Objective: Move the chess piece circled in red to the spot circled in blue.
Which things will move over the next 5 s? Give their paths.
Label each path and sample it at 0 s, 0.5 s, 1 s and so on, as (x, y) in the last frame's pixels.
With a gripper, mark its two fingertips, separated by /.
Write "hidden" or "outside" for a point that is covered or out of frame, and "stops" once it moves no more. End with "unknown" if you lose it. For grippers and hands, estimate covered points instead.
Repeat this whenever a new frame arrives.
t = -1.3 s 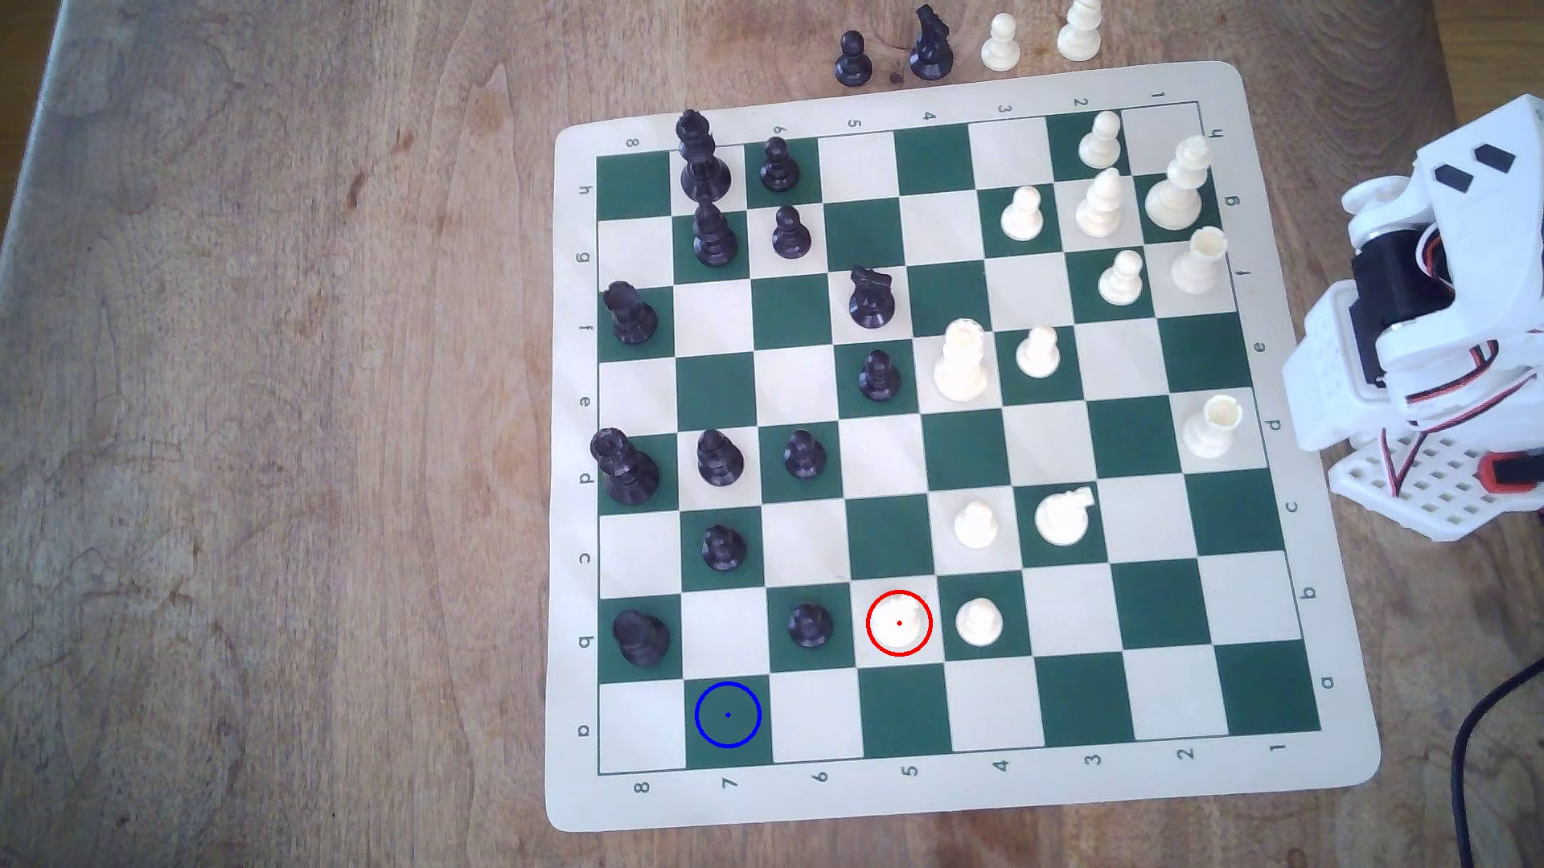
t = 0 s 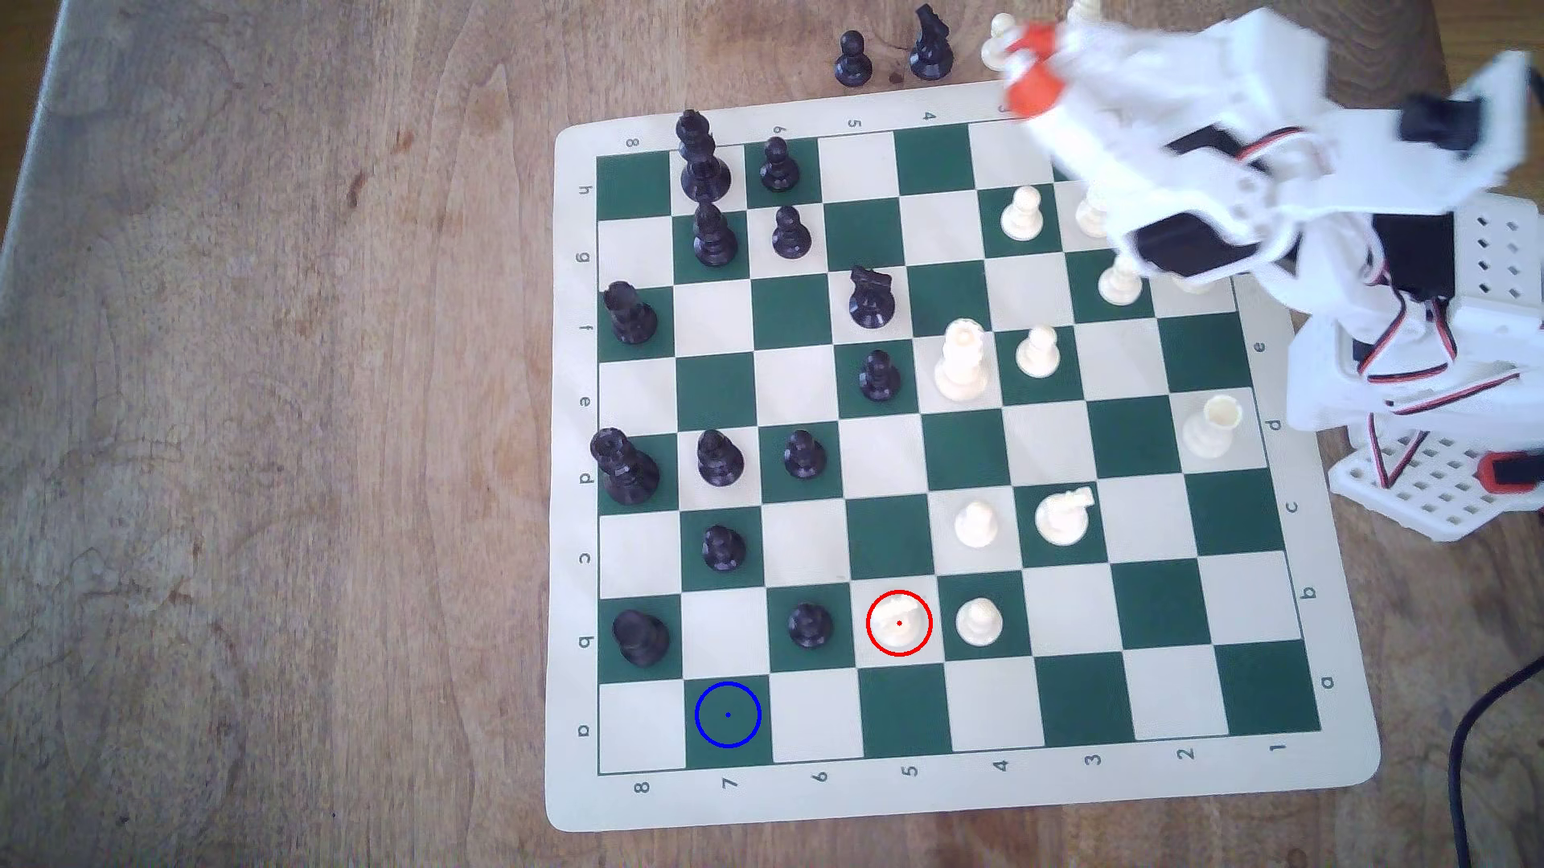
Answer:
white pawn: (898, 620) (898, 620) (898, 620) (898, 620) (898, 620) (896, 620) (888, 621) (804, 663) (733, 705) hidden hidden
gripper: (986, 106)/(986, 106) (921, 383)/(915, 351) (966, 548)/(942, 501) (947, 591)/(923, 546) (915, 612)/(894, 571) (899, 637)/(884, 606) (903, 641)/(900, 634) (839, 681)/(835, 673) (734, 737)/(731, 729) (737, 739)/(734, 732) (737, 739)/(726, 708)

